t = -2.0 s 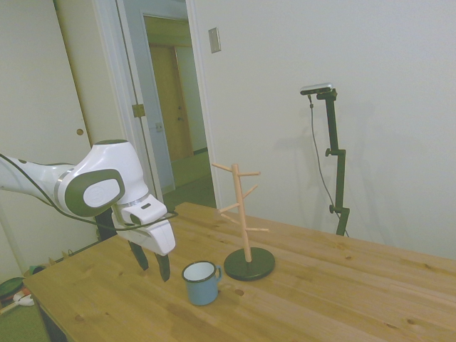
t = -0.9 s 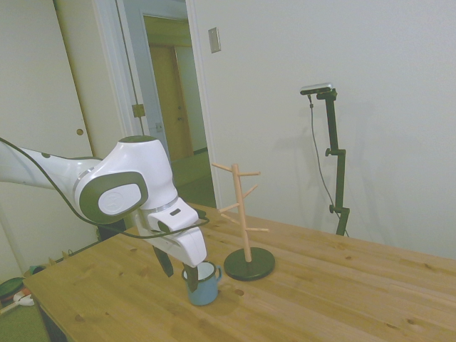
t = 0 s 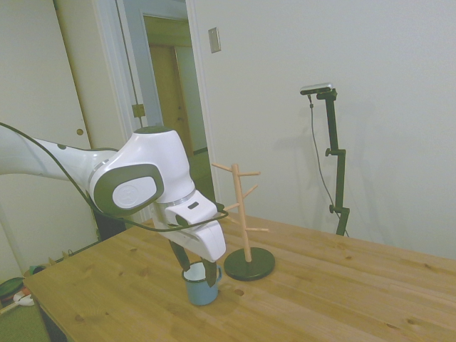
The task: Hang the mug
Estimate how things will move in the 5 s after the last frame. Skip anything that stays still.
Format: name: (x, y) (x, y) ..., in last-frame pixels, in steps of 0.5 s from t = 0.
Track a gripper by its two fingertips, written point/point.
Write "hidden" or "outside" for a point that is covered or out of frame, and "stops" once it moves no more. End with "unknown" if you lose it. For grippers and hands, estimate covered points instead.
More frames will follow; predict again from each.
blue enamel mug: (202, 283) (202, 283) (202, 283) (202, 283) (201, 283) (201, 283) (200, 284) (194, 283) (180, 274) (195, 257) (219, 234)
gripper: (213, 284)/(190, 269) (224, 289)/(201, 273) (228, 287)/(205, 273) (225, 289)/(203, 276) (224, 290)/(202, 278) (219, 294)/(205, 286) (214, 295)/(208, 291) (208, 291)/(207, 291) (196, 283)/(196, 283) (214, 269)/(214, 269) (242, 244)/(242, 244)

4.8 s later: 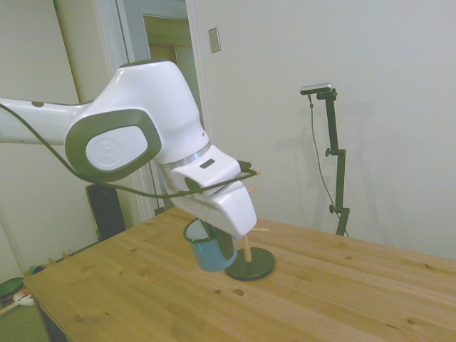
blue enamel mug: (212, 244) (230, 219) (247, 195) (257, 177) (257, 172) (257, 176) (251, 177) (246, 178) (240, 180) (231, 181) (228, 183)
gripper: (231, 255)/(231, 255) (255, 230)/(255, 230) (269, 205)/(269, 205) (277, 185)/(277, 185) (278, 178)/(278, 178) (276, 184)/(276, 184) (269, 183)/(269, 183) (263, 185)/(263, 185) (256, 184)/(256, 184) (243, 186)/(243, 186) (241, 190)/(241, 190)

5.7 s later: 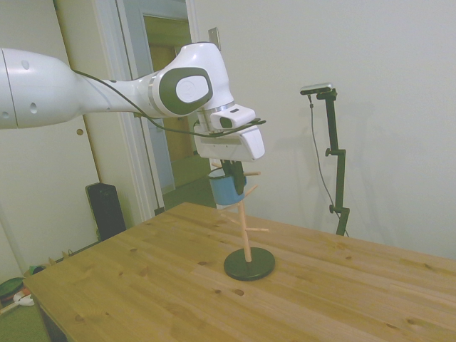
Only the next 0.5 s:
blue enamel mug: (227, 187) (254, 192)

